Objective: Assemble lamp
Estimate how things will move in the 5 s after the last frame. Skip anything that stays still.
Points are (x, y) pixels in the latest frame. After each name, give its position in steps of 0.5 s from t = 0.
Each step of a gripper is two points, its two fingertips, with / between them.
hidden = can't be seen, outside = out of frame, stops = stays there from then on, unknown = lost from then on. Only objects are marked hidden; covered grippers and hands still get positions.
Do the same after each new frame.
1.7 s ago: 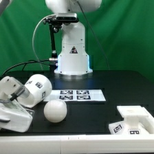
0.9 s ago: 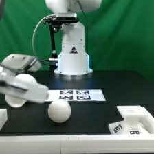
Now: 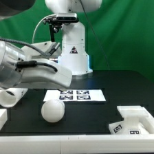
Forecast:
white lamp bulb: (53, 110) (48, 110) (43, 109) (40, 109) (41, 109) (44, 109) (48, 110) (51, 108) (58, 99) (64, 91) (81, 80)
white lamp shade: (15, 90) (14, 90) (14, 90) (13, 90) (15, 90) (18, 90) (20, 90) (24, 91) (31, 91) (34, 91) (34, 91)
gripper: (40, 89)/(62, 89) (39, 89)/(61, 90) (40, 95)/(63, 95) (36, 96)/(58, 95) (31, 95)/(53, 94) (32, 103)/(54, 104) (38, 111)/(60, 113) (40, 111)/(58, 113) (47, 100)/(67, 100) (53, 83)/(77, 80) (71, 73)/(98, 68)

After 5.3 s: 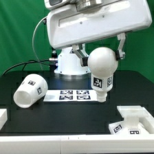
white lamp bulb: (103, 71) (117, 71) (131, 70) (139, 71) (136, 77) (134, 83) (132, 88) (131, 89) (129, 90) stops
white lamp shade: (31, 90) (28, 90) (25, 90) (23, 90) (23, 90) (23, 90) (24, 90) (26, 90) (26, 90) (25, 90) (24, 90)
white lamp base: (131, 124) (131, 124) (131, 124) (131, 124) (130, 124) (129, 123) (128, 123) stops
gripper: (89, 63)/(117, 58) (102, 59)/(130, 52) (111, 56)/(139, 49) (129, 62)/outside (126, 67)/(153, 60) (121, 76)/(148, 70) (120, 82)/(146, 78) (118, 83)/(145, 78) (113, 83)/(146, 80) (112, 83)/(144, 80) (115, 85)/(142, 83)

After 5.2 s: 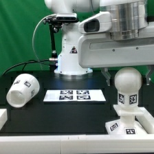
white lamp bulb: (128, 90) (132, 91) (133, 91) (134, 91) (134, 92) (133, 92) (133, 92) (135, 92) (133, 92) stops
white lamp base: (127, 123) (131, 124) stops
gripper: (115, 84)/(142, 83) (121, 83)/(142, 87) (129, 84)/(141, 87) (122, 83)/(153, 84) (119, 85)/(153, 83) (119, 88)/(148, 85) (119, 86)/(146, 87) (129, 84)/(144, 89) (128, 83)/(148, 89) (124, 85)/outside (118, 89)/(150, 87)

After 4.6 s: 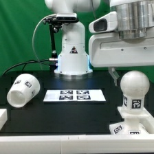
gripper: (123, 85)/outside (119, 89)/(148, 88) (120, 89)/(148, 89) (126, 87)/(144, 91) (129, 86)/(144, 92) (124, 86)/outside (119, 90)/(153, 88) (121, 90)/(148, 88) (120, 89)/(147, 89) (124, 87)/(141, 92) (127, 86)/(135, 93)

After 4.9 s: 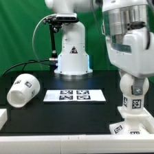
white lamp bulb: (134, 93) (134, 92) (130, 93) stops
white lamp base: (132, 125) (131, 123) (128, 125) stops
gripper: (128, 87)/(139, 92) (135, 85)/(129, 92) (136, 85)/(130, 93) (124, 61)/(121, 65) (123, 62)/(122, 66) (76, 62)/(89, 61) (70, 66)/(92, 63) (34, 80)/(60, 79) (34, 82)/(60, 80) (17, 86)/(42, 86) (19, 87)/(44, 85)

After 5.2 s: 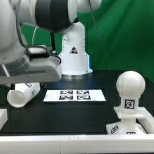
white lamp shade: (23, 90) (23, 90) (23, 90) (22, 90) (21, 89) (22, 89) (23, 86) (22, 80) (25, 78) (32, 71) (51, 52)
gripper: (15, 88)/(40, 87) (15, 93)/(39, 92) (16, 95)/(39, 95) (17, 97)/(39, 97) (19, 96)/(40, 97) (23, 96)/(36, 97) (29, 96)/(30, 96) (28, 93)/(29, 93) (32, 71)/(34, 71) (40, 64)/(41, 64) (57, 39)/(59, 39)

